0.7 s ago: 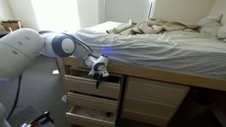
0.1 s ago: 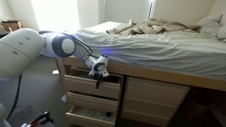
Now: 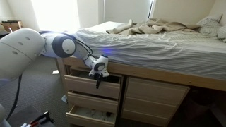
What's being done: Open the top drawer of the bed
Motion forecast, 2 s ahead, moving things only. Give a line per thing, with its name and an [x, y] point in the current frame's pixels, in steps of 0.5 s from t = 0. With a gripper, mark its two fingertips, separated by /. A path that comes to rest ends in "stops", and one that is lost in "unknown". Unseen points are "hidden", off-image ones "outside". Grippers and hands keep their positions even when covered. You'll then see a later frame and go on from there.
light wooden drawer: [94, 83] [92, 86] [90, 88] [88, 91] [87, 94]
black robot gripper: [97, 88]/[99, 81] [95, 92]/[97, 85] [92, 97]/[95, 89] [90, 101]/[93, 93] [87, 104]/[91, 97]

